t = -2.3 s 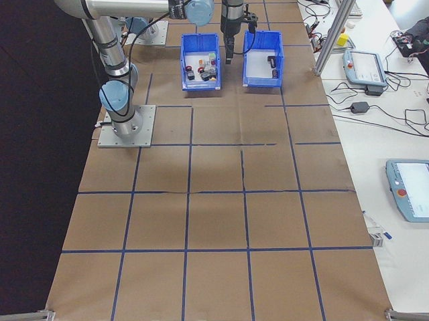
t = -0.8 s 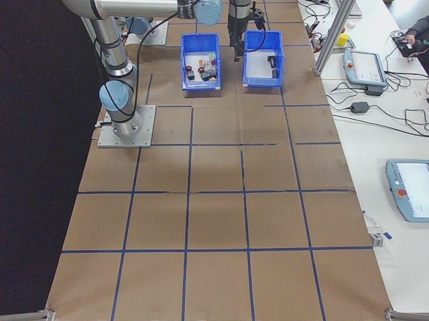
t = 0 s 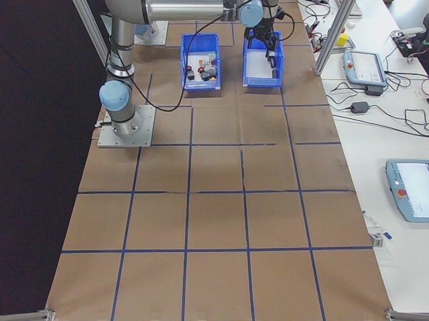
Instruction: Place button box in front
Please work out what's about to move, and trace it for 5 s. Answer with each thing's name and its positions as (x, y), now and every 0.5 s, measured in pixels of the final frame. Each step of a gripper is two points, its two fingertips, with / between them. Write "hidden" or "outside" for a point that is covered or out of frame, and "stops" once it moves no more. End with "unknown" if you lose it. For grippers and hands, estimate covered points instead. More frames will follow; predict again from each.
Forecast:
blue bin with buttons: (200, 62) (200, 62) (200, 62) (200, 62) (200, 62) (200, 62) (200, 62) (200, 62) (207, 61) (228, 58) (249, 54)
blue bin with dark cylinders: (263, 60) (263, 60) (263, 60) (263, 60) (263, 60) (267, 57) (272, 54) (283, 62) (287, 74) (273, 91) (260, 107)
right gripper: (267, 54)/(249, 46) (267, 46)/(249, 42) (267, 38)/(249, 38) (260, 44)/(244, 44) (254, 51)/(240, 50) (254, 48)/(244, 48) (256, 43)/(252, 43) (264, 50)/(261, 50) (266, 62)/(263, 62) (252, 78)/(249, 78) (238, 93)/(236, 93)
left gripper: outside outside outside outside (190, 42)/(172, 43) (191, 46)/(174, 46) (192, 50)/(176, 51) (187, 53)/(178, 54) (190, 53)/(187, 53) (210, 49)/(208, 49) (231, 45)/(228, 45)

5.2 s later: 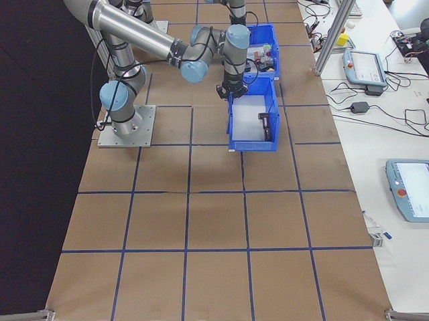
blue bin with buttons: (259, 53) (265, 59) (266, 62) (265, 66) stops
blue bin with dark cylinders: (253, 115) (250, 114) (248, 114) (246, 113) (231, 111) (217, 108) (211, 101) (205, 88) (205, 82) (206, 76) (206, 71)
right gripper: (232, 100)/(229, 100) (230, 100)/(227, 100) (227, 99)/(225, 99) (225, 98)/(223, 98) (212, 96)/(210, 96) (199, 92)/(197, 92) (194, 85)/(191, 85) (188, 72)/(185, 72) (188, 68)/(185, 68) (188, 63)/(185, 63) (188, 59)/(185, 59)
left gripper: (241, 43)/(238, 43) (248, 52)/(245, 52) (252, 54)/(244, 53) (255, 55)/(242, 53) (250, 33)/(237, 30) (245, 12)/(233, 8) outside outside outside outside outside

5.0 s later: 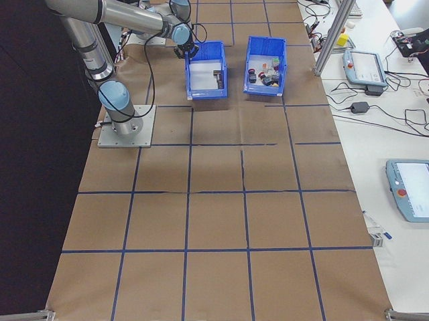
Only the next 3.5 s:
right gripper: (188, 60)/(185, 60) (196, 58)/(184, 59) (206, 58)/(190, 57) (217, 58)/(202, 54) (229, 59)/(214, 52) (230, 60)/(220, 52) (227, 61)/(224, 53) (225, 63)/(228, 55)

